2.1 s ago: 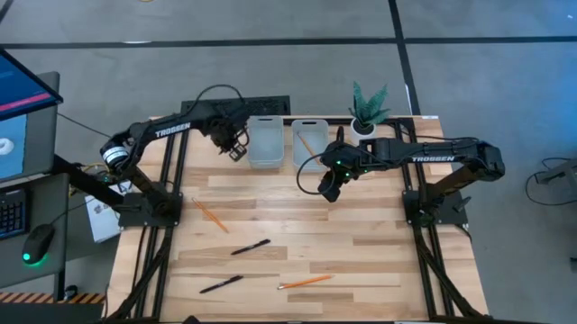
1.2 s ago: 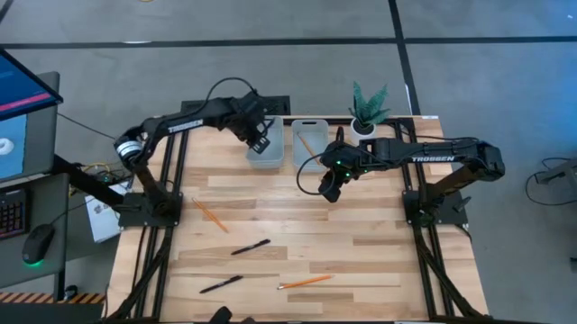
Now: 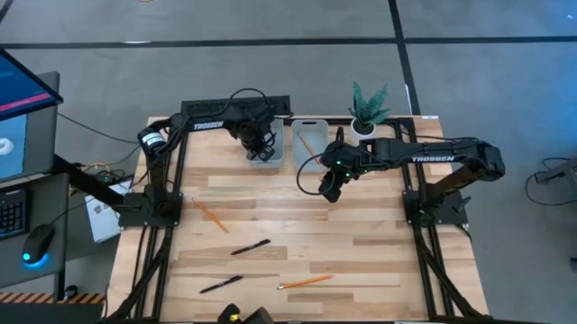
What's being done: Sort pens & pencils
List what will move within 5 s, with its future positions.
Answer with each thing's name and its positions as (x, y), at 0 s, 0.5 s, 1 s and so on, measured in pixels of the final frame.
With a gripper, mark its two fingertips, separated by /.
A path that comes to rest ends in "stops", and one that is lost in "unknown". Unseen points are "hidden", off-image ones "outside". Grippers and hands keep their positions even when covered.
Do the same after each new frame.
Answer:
robot's left gripper: (258, 151)/(259, 152) (259, 150)/(260, 152) (258, 150)/(260, 152) (258, 143)/(261, 145) (246, 132)/(247, 135) (223, 149)/(225, 152) (234, 169)/(235, 173) (236, 178)/(236, 182) (236, 177)/(236, 181) stops
robot's right gripper: (322, 182)/(324, 178) (322, 182)/(324, 178) (322, 182)/(324, 178) (322, 182)/(324, 178) (322, 182)/(324, 178) (320, 182)/(322, 178) (319, 189)/(320, 185) (314, 218)/(314, 213) (309, 252)/(308, 240) (309, 270)/(307, 255) (312, 284)/(311, 269)

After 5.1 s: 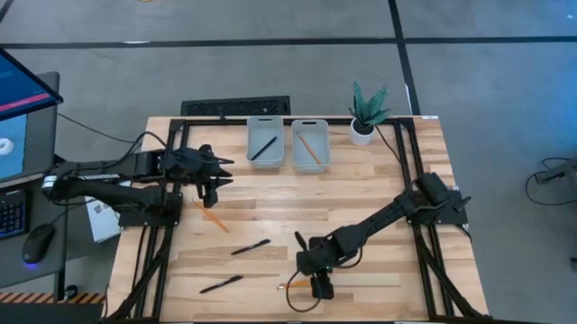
orange pencil: (305, 282) (305, 282) (305, 282) (305, 282) (305, 282) (305, 282) (305, 280) (305, 273) (303, 265) (299, 263) (300, 254)
robot's right gripper: (312, 287)/(311, 272) (313, 294)/(312, 278) (311, 291)/(310, 276) (310, 286)/(309, 274) (312, 283)/(311, 276) (313, 286)/(313, 279) (312, 279)/(312, 272) (312, 268)/(312, 262) (310, 265)/(311, 261) (306, 266)/(307, 262) (303, 258)/(304, 255)

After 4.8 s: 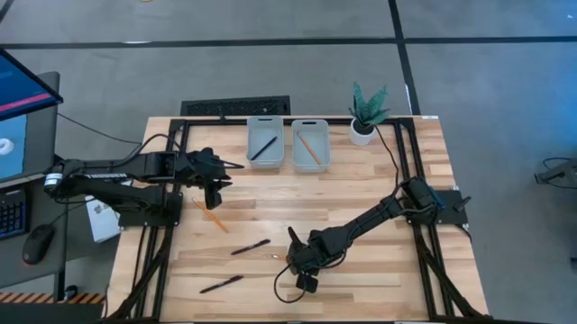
orange pencil: (298, 263) (301, 240) (296, 186) hidden hidden hidden hidden hidden hidden hidden hidden
robot's right gripper: (305, 264)/(306, 260) (303, 243)/(305, 239) (300, 195)/(302, 192) (307, 153)/(310, 151) (315, 145)/(318, 143) (314, 155)/(317, 153) (319, 150)/(322, 148) (322, 162)/(325, 159) (329, 177)/(331, 174) (327, 170)/(330, 167) (327, 167)/(330, 164)

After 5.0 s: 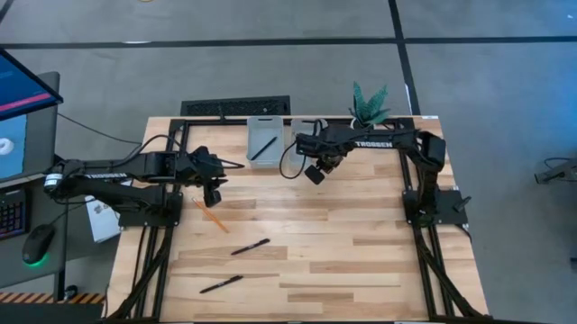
robot's left gripper: (226, 176)/(227, 180) (226, 177)/(227, 180) (234, 180)/(234, 184) (227, 169)/(228, 173) (222, 163)/(222, 167) (220, 155)/(221, 159) (219, 150)/(221, 153) (222, 152)/(224, 156) (227, 158)/(228, 163) (224, 149)/(228, 158) (225, 152)/(229, 161)
robot's right gripper: (327, 167)/(330, 164) (322, 166)/(324, 163) (308, 177)/(311, 174) (302, 169)/(304, 165) (319, 168)/(321, 164) (334, 165)/(335, 161) (346, 152)/(347, 149) stops

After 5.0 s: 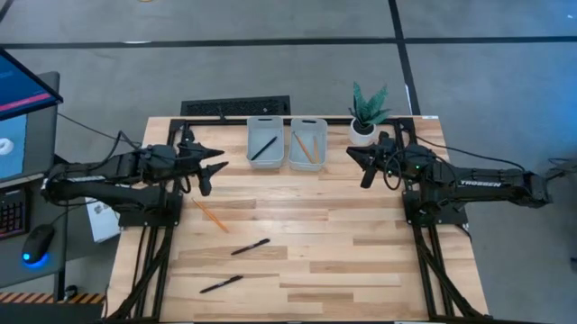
robot's left gripper: (225, 152)/(229, 161) (234, 171)/(236, 180) (239, 195)/(240, 204) (248, 215)/(251, 224) (257, 222)/(263, 234) (255, 231)/(261, 244) (256, 230)/(262, 243) (253, 236)/(258, 248) (254, 235)/(257, 246) (254, 237)/(256, 242) (255, 237)/(255, 239)

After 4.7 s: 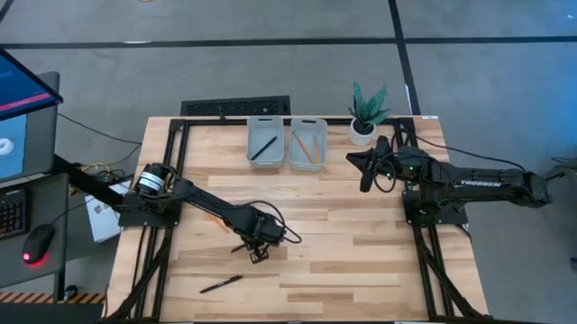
black pen: (250, 243) (249, 241) (250, 238) (255, 228) (265, 210) (270, 160) (271, 134) (270, 141) (271, 145) stops
robot's left gripper: (254, 237)/(255, 241) (255, 237)/(255, 238) (256, 233)/(257, 235) (259, 231)/(259, 233) (271, 212)/(272, 214) (274, 156)/(275, 158) (274, 127)/(276, 128) (270, 138)/(271, 139) (269, 145)/(270, 146) (270, 147)/(272, 148) (266, 142)/(269, 144)

